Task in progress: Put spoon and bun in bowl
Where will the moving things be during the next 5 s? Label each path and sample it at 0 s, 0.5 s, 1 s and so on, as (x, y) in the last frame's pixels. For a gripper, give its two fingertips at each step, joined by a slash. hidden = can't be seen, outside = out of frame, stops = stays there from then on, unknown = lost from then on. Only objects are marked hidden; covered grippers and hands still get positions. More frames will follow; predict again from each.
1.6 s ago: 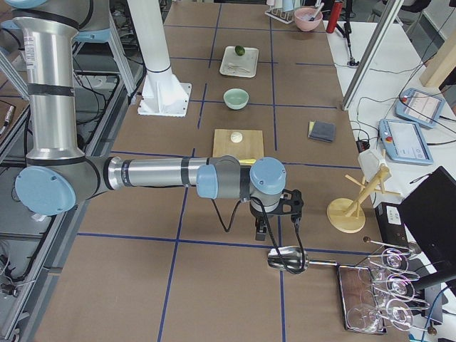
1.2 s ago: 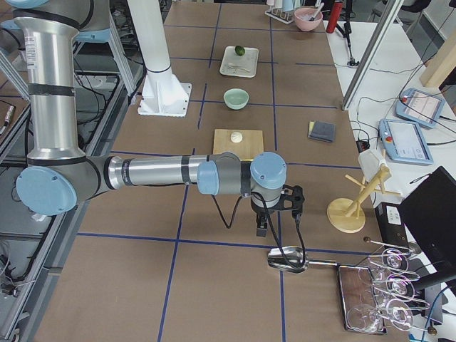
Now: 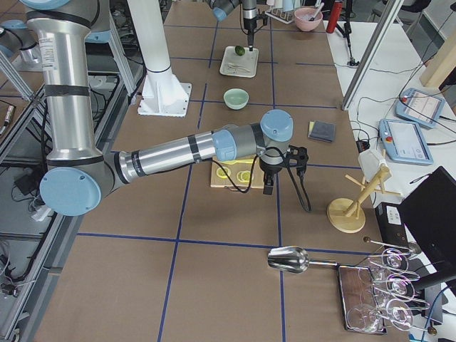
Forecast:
white spoon: (239, 68) (239, 68) (239, 68) (239, 68) (239, 68) (239, 68) (239, 66) (240, 64) (242, 62) (248, 57) (252, 54)
robot's left gripper: (251, 44)/(250, 50) (246, 54)/(245, 61) (244, 60)/(242, 68) (243, 63)/(242, 69) (242, 65)/(241, 70) (241, 66)/(240, 71) (240, 68)/(240, 70) (240, 68)/(240, 69) (244, 62)/(244, 62) (252, 55)/(252, 56) (254, 55)/(254, 56)
robot's right gripper: (269, 170)/(267, 192) (265, 153)/(262, 174) (263, 145)/(260, 165) (262, 142)/(258, 161) (261, 141)/(258, 161) (261, 141)/(258, 161) (260, 137)/(257, 155) (259, 129)/(255, 147) (255, 124)/(251, 140) (244, 125)/(241, 139) (238, 129)/(235, 143)

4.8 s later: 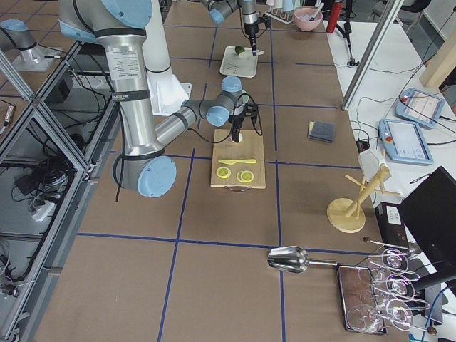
white spoon: (252, 54) (252, 55) (252, 62) (253, 72) hidden hidden hidden hidden (242, 96) stops
round white bun: (237, 137) (237, 137) (238, 137) (240, 136) (245, 132) (249, 126) (251, 118) (246, 107) (242, 97) (239, 97) (237, 103)
robot's left gripper: (253, 55)/(254, 55) (254, 55)/(254, 56) (256, 60)/(256, 61) (256, 72)/(256, 72) (251, 85)/(251, 85) (247, 89)/(248, 89) (247, 78)/(250, 81) (260, 50)/(262, 55) (271, 27)/(270, 34) (279, 4)/(276, 12) outside/(274, 4)
robot's right gripper: (239, 128)/(237, 142) (237, 130)/(235, 144) (236, 135)/(235, 142) (238, 136)/(238, 138) (245, 131)/(244, 133) (248, 126)/(247, 127) (250, 116)/(249, 119) (246, 101)/(246, 104) (240, 92)/(239, 95) (240, 86)/(238, 95) (241, 81)/(237, 95)

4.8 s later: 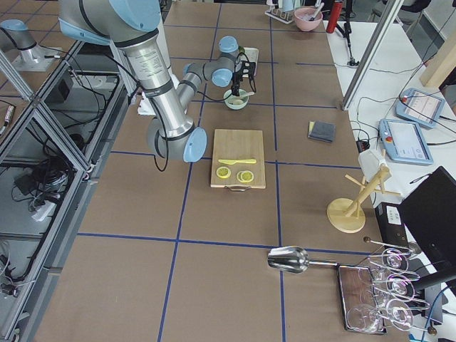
robot's left gripper: outside/(275, 8) outside/(272, 0) outside outside stops
robot's right gripper: (241, 82)/(238, 95) (242, 81)/(238, 94) (258, 98)/(257, 112) (268, 123)/(270, 140) (276, 165)/(281, 186) (269, 211)/(273, 236) (256, 230)/(259, 257) (256, 230)/(257, 257) (256, 230)/(257, 257) stops

